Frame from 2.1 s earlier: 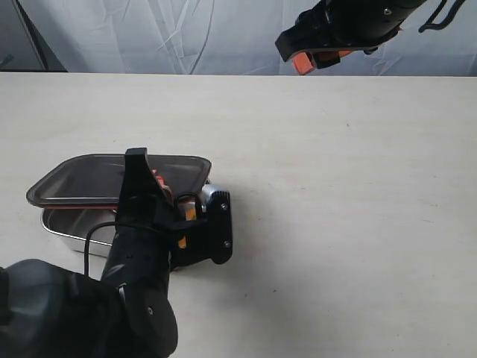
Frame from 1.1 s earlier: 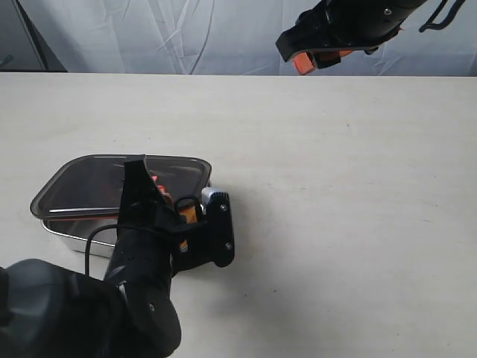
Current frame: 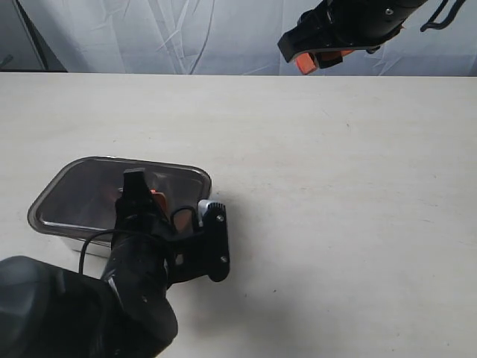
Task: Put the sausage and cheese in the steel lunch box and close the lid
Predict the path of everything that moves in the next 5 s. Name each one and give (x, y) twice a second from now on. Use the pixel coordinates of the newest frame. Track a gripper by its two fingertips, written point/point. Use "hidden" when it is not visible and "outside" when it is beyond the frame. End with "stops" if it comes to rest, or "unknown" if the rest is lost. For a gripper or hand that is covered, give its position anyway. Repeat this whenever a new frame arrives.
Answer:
dark transparent lid with orange valve: (121, 198) (124, 201) (126, 208) (125, 212) (126, 215) stops
robot's left gripper: (134, 187)/(146, 225) (134, 185)/(146, 225) (132, 199)/(144, 241) (139, 210)/(151, 255) (154, 222)/(167, 268) (167, 208)/(180, 232) (23, 202)/(23, 202) outside (8, 260)/(9, 260) (17, 263)/(18, 263) (22, 256)/(22, 256)
robot's right gripper: (301, 67)/(337, 50) (302, 67)/(338, 49) (302, 67)/(338, 49) (301, 67)/(338, 49) (299, 71)/(335, 54) (302, 71)/(337, 52) (306, 78)/(306, 78) (283, 127)/(283, 127) (262, 183)/(262, 183) (227, 233)/(227, 233) (212, 251)/(212, 251)

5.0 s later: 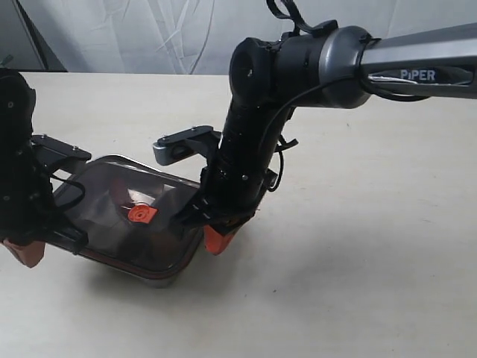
robot's left gripper: (22, 256)/(22, 256) (15, 248)/(16, 249) (20, 237)/(21, 237) (24, 233)/(24, 233) (15, 227)/(16, 227) (18, 223)/(18, 223) (11, 206)/(12, 206) outside (39, 164)/(39, 164) (50, 161)/(50, 161) (62, 174)/(63, 174)
robot's right gripper: (212, 251)/(212, 251) (203, 252)/(203, 251) (200, 249)/(200, 249) (199, 249)/(199, 249) (195, 250)/(195, 250) (194, 248)/(194, 248) (202, 240)/(202, 240) (209, 205)/(209, 204) (187, 191)/(188, 191) (179, 195)/(179, 195) (182, 210)/(182, 210)

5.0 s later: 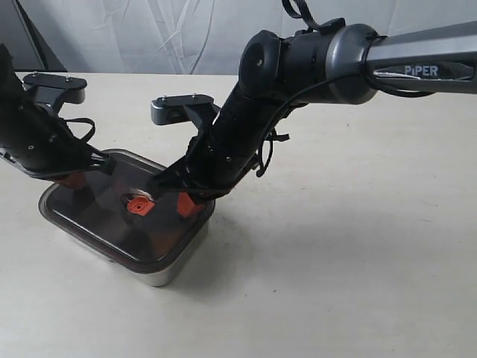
robot's left gripper: (62, 174)/(63, 174) (68, 181)/(68, 181) (69, 187)/(69, 187) (71, 192)/(71, 192) (40, 112)/(40, 112) outside outside stops
robot's right gripper: (182, 210)/(182, 210) (183, 220)/(183, 220) (185, 229)/(185, 229) (188, 233)/(189, 232) (206, 139)/(206, 139) (323, 147)/(323, 147) (334, 173)/(334, 173) outside outside outside outside

